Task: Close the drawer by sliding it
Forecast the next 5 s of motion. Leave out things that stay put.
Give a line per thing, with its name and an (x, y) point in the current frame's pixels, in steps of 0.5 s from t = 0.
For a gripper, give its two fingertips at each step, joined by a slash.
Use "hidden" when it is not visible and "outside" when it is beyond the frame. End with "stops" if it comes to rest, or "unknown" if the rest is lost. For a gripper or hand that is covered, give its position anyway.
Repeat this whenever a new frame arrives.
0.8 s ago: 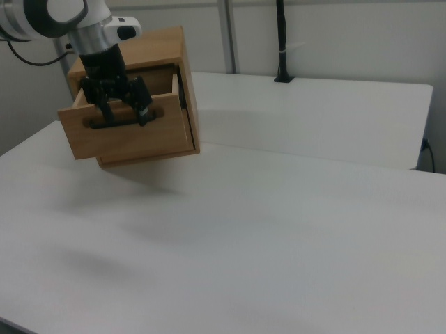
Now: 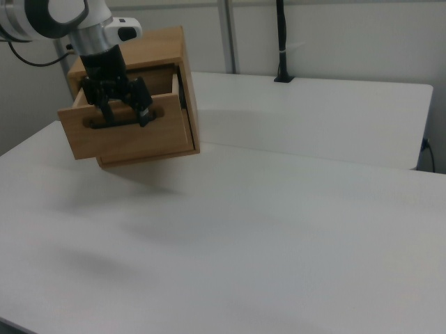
wooden drawer with black handle: (125, 115) (125, 115) (126, 111) (127, 107) (128, 102) (129, 99) (131, 96) stops
gripper: (144, 125)/(113, 122) (146, 133)/(115, 134) (133, 140)/(127, 140) (133, 130)/(132, 130) (137, 113)/(136, 113) (140, 100)/(140, 100) (147, 91)/(146, 91) (156, 88)/(156, 88) (155, 107)/(155, 107) (149, 117)/(141, 111) (152, 119)/(122, 111)

